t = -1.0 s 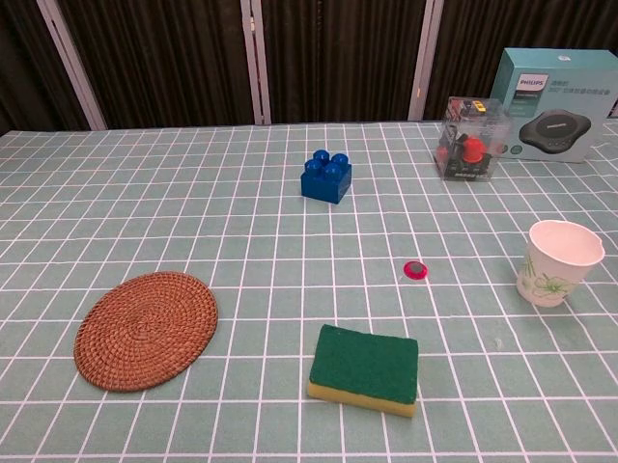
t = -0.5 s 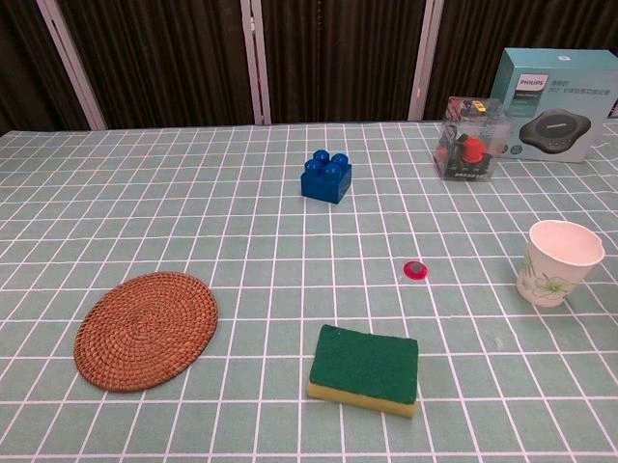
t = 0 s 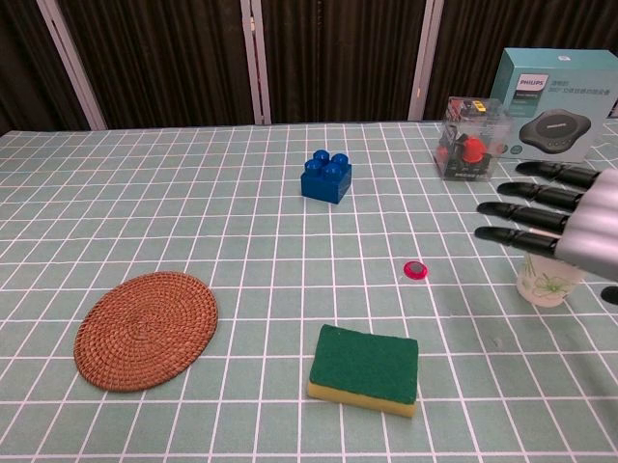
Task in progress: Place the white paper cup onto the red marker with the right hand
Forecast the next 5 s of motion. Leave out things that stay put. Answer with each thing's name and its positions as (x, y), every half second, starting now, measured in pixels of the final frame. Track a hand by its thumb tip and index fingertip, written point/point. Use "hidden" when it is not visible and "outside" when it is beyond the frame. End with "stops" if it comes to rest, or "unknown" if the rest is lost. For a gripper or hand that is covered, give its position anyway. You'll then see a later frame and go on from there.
white paper cup with floral print: (558, 262) (558, 262) (563, 262) (547, 236) (519, 214) (512, 230) (522, 251) (523, 256) (522, 258) (521, 258) (508, 247)
right robot hand: (603, 294)/(475, 232) (593, 292)/(485, 253) (577, 288)/(488, 268) (557, 257)/(482, 229) (518, 232)/(471, 180) (509, 248)/(464, 188) (534, 287)/(471, 210) (555, 297)/(459, 225) (551, 294)/(454, 236) (534, 287)/(444, 241) (510, 274)/(437, 234)

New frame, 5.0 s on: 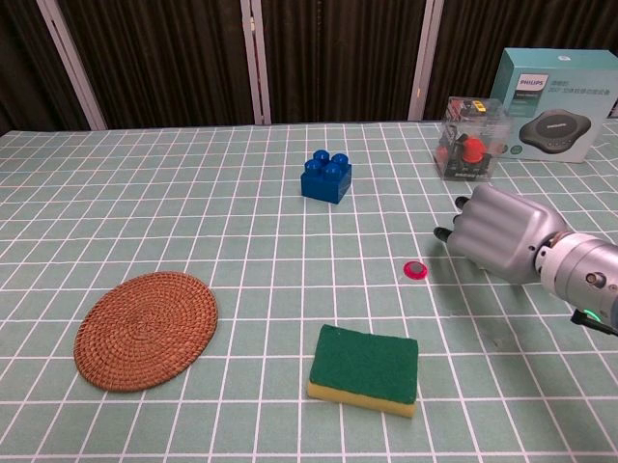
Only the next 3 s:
white paper cup with floral print: (508, 247) (487, 220) (455, 200) (412, 211) (407, 227) (416, 238) (422, 244)
right robot hand: (510, 274)/(437, 234) (488, 250)/(423, 201) (444, 219)/(408, 155) (400, 224)/(376, 158) (392, 240)/(369, 174) (399, 257)/(370, 174) (438, 252)/(398, 151)

